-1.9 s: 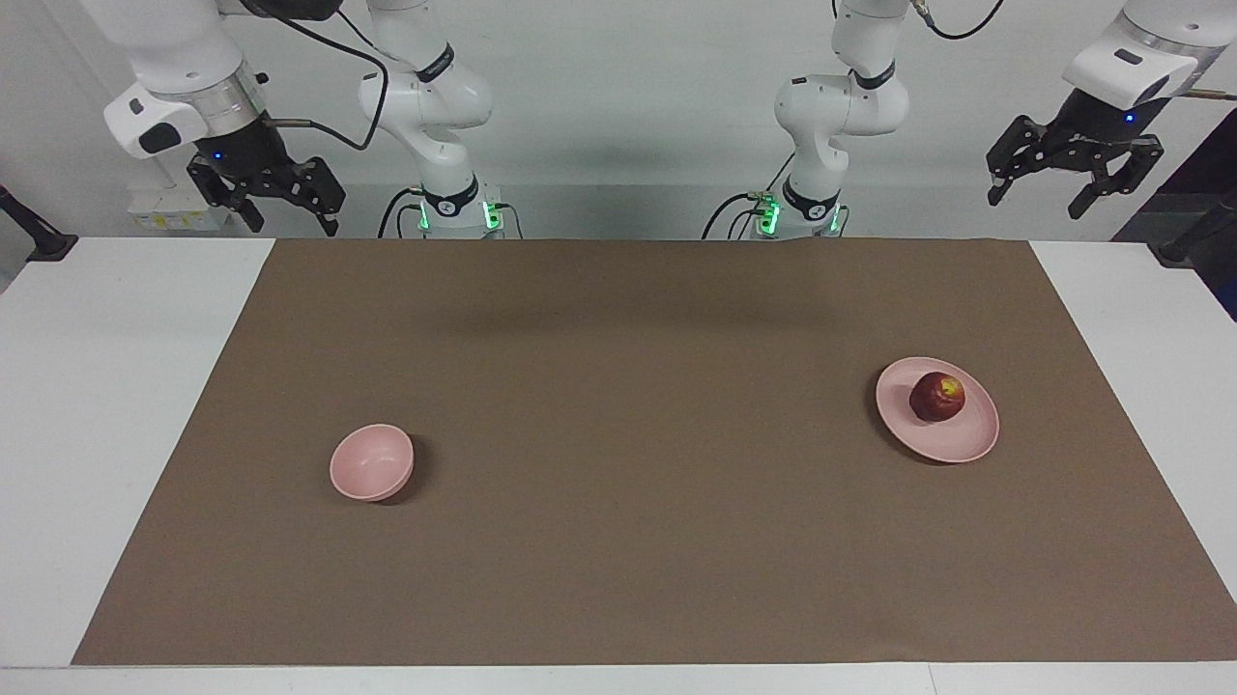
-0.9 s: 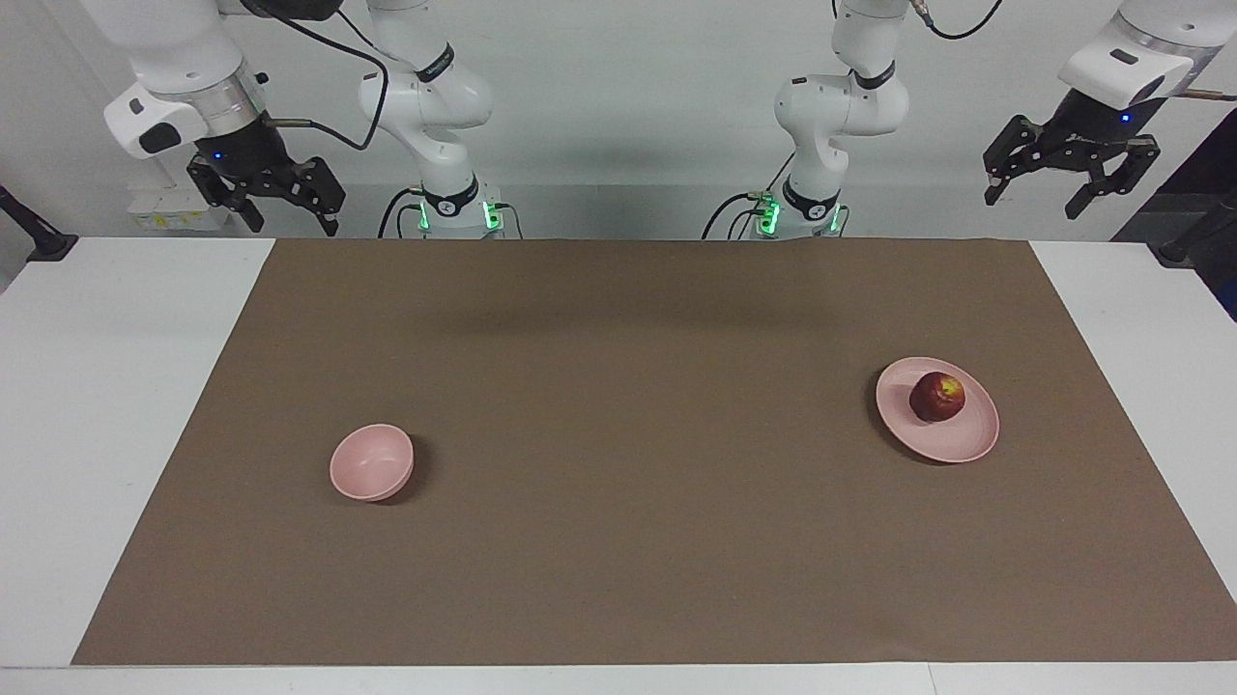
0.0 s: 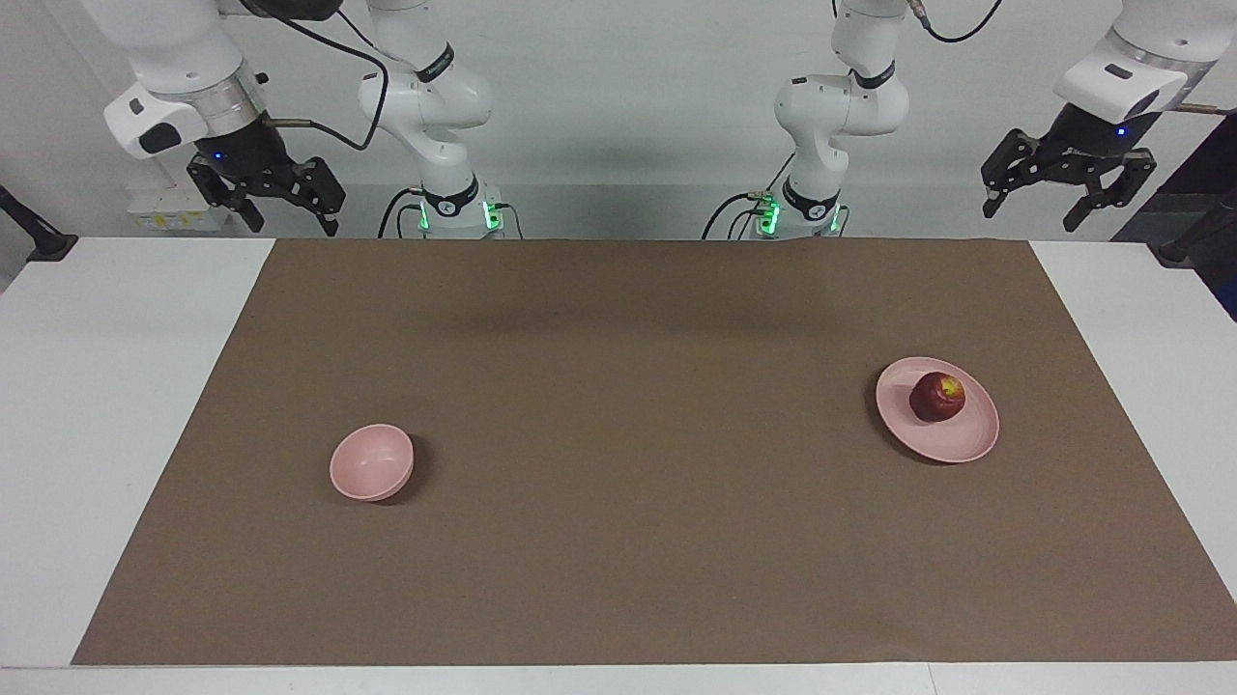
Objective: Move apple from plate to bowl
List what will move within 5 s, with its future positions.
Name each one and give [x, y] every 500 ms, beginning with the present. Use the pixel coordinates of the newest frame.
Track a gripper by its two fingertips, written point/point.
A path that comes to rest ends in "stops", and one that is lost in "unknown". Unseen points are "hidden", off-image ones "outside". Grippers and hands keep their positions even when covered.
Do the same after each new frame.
red apple: [937, 396] [937, 396] [937, 396] [937, 396] [939, 396] [939, 396] [942, 380] [857, 343] [723, 310] [649, 300] [624, 296]
robot's left gripper: [992, 214]/[1067, 226] [964, 281]/[1032, 292] [937, 328]/[997, 338] [925, 368]/[982, 377] [921, 394]/[977, 401] [920, 396]/[963, 402] [925, 385]/[970, 391] [852, 334]/[893, 344] [701, 300]/[737, 312] [642, 291]/[672, 308] [623, 284]/[651, 303]
robot's right gripper: [261, 226]/[331, 230] [261, 226]/[331, 230] [261, 226]/[331, 230] [260, 226]/[330, 230] [251, 226]/[320, 231] [249, 226]/[318, 232] [302, 231]/[360, 241] [418, 263]/[452, 288] [518, 292]/[530, 331] [571, 297]/[576, 340] [582, 287]/[589, 330]

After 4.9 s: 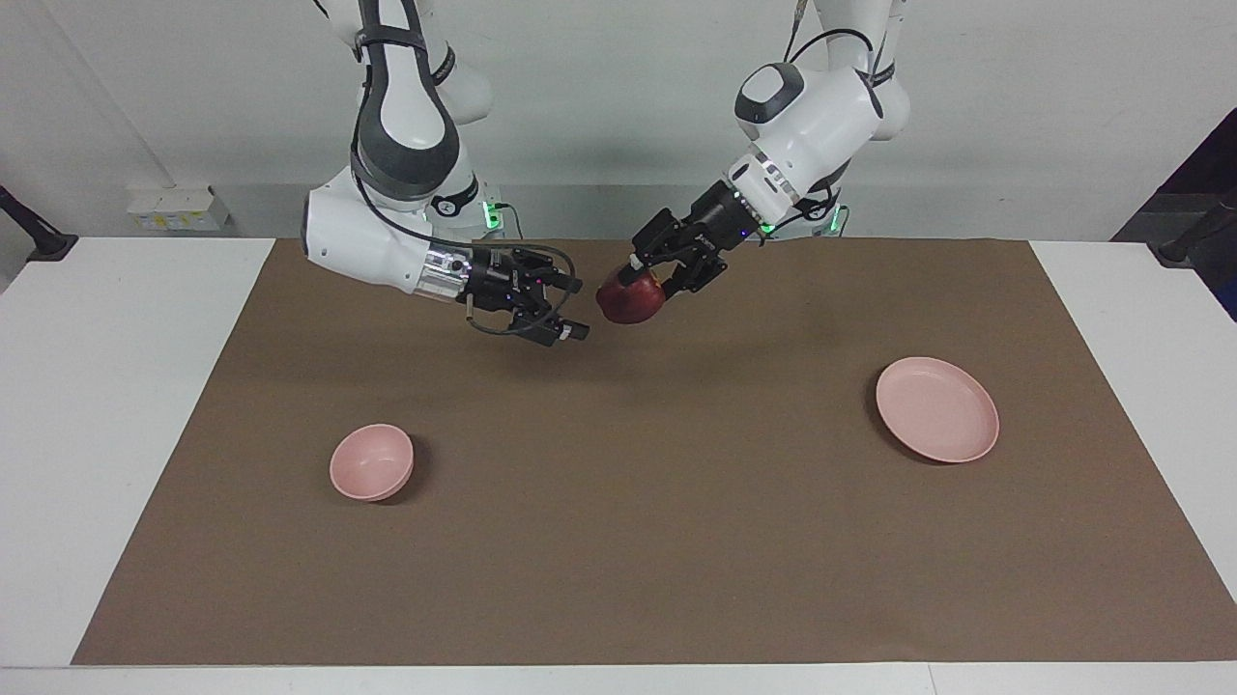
red apple: [628, 295] [614, 297] [602, 294] [598, 292] [597, 291] [589, 297] [559, 310] [461, 349] [381, 398] [358, 439] [360, 461]
robot's left gripper: [623, 283]/[652, 301] [609, 285]/[637, 304] [585, 283]/[615, 301] [585, 281]/[615, 300] [586, 281]/[615, 299] [582, 270]/[619, 295] [604, 281]/[647, 302] [734, 311]/[788, 318] [855, 307]/[919, 317] [893, 273]/[961, 282] [895, 273]/[962, 283]
robot's right gripper: [580, 289]/[587, 332] [587, 286]/[595, 328] [594, 274]/[604, 315] [595, 274]/[605, 313] [598, 276]/[606, 309] [597, 276]/[605, 310] [561, 296]/[570, 328] [461, 333]/[475, 360] [371, 386]/[392, 411] [350, 432]/[374, 456] [338, 441]/[368, 469]

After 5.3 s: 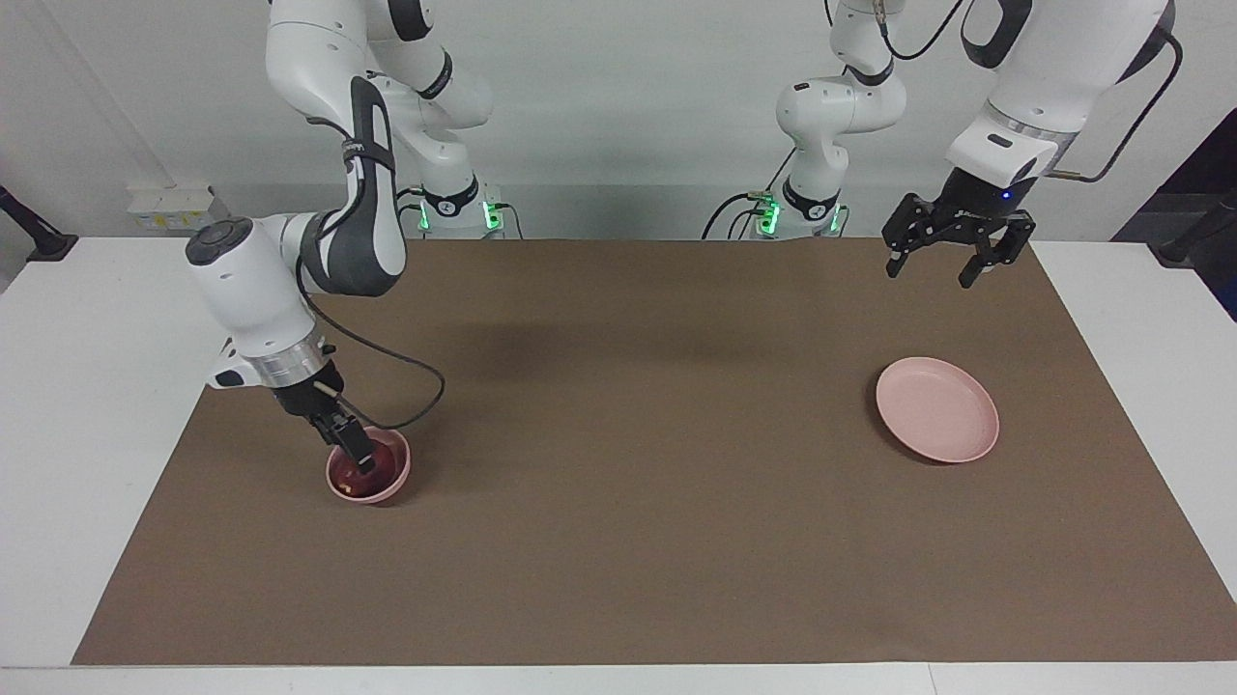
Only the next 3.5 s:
robot's left gripper: [895, 273]/[962, 282] [895, 273]/[962, 282] [900, 274]/[968, 283] [919, 259]/[992, 265] [944, 248]/[1021, 256] [978, 238]/[1054, 250] [970, 233]/[1045, 245] [960, 226]/[1029, 231]
robot's right gripper: [334, 441]/[368, 468] [281, 405]/[342, 418] [270, 322]/[342, 327] [274, 263]/[344, 266] [279, 250]/[349, 252] stops

